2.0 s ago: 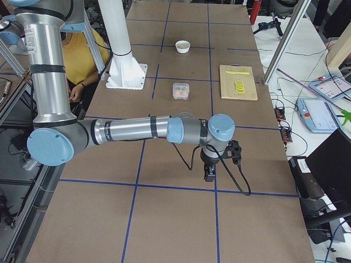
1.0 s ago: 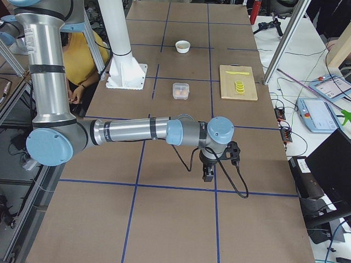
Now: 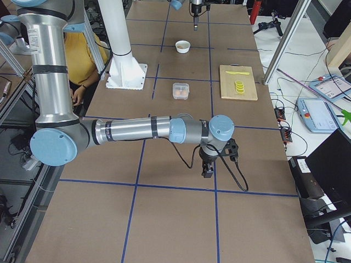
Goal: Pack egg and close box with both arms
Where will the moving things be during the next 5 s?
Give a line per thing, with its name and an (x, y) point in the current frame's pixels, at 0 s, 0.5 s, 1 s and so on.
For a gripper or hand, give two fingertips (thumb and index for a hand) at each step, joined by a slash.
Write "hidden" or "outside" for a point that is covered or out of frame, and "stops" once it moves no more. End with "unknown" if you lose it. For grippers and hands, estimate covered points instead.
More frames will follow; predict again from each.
brown egg: (182, 47) (182, 47) (182, 47) (182, 47) (182, 47) (182, 47) (182, 47) (181, 47) (181, 46) (180, 49) (180, 60)
hand on the right: (73, 99)/(74, 105) (72, 95)/(72, 101) (71, 92)/(70, 98) stops
robot's left gripper: (193, 30)/(193, 33) (189, 37)/(187, 40) (185, 44)/(183, 47) (184, 46)/(182, 48) (183, 46)/(182, 48) (182, 46)/(181, 48) (181, 47)/(179, 49) (180, 48)/(178, 50) (180, 48)/(178, 50) (182, 43)/(180, 44) (188, 41)/(187, 42)

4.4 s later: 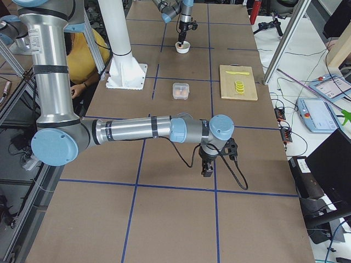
brown egg: (180, 46) (180, 56) (180, 67) (180, 77) (180, 83) (179, 85) (179, 88) (178, 89) (178, 89) hidden hidden
robot's left gripper: (181, 46)/(179, 48) (187, 38)/(185, 39) (185, 57)/(183, 58) (182, 77)/(180, 78) (181, 82)/(179, 83) (182, 83)/(179, 84) (184, 81)/(180, 83) (187, 78)/(183, 81) (197, 58)/(193, 59) (207, 33)/(203, 33) (211, 22)/(208, 21)
robot's right gripper: (200, 155)/(203, 173) (201, 154)/(204, 172) (202, 154)/(206, 172) (202, 154)/(206, 172) (202, 153)/(206, 171) (202, 152)/(206, 171) (202, 153)/(206, 171) (202, 148)/(206, 166) (201, 131)/(203, 147) (192, 107)/(193, 120) (184, 77)/(183, 88)

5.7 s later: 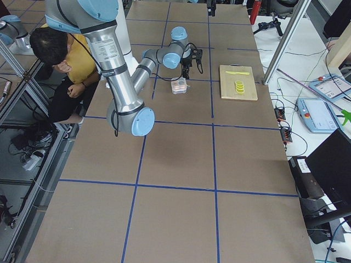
hand on the left: (59, 64)/(55, 66) outside outside outside outside outside (72, 89)/(70, 93) (72, 87)/(70, 91) stops
robot's left gripper: (213, 17)/(209, 17) (212, 11)/(207, 12) (216, 0)/(210, 4) outside outside outside outside outside outside stops
robot's right gripper: (190, 68)/(187, 79) (199, 93)/(198, 105) (216, 130)/(219, 145) (220, 159)/(226, 178) (213, 162)/(217, 181) (210, 161)/(214, 181) (209, 163)/(212, 182) (207, 165)/(210, 185) (206, 166)/(208, 186) stops

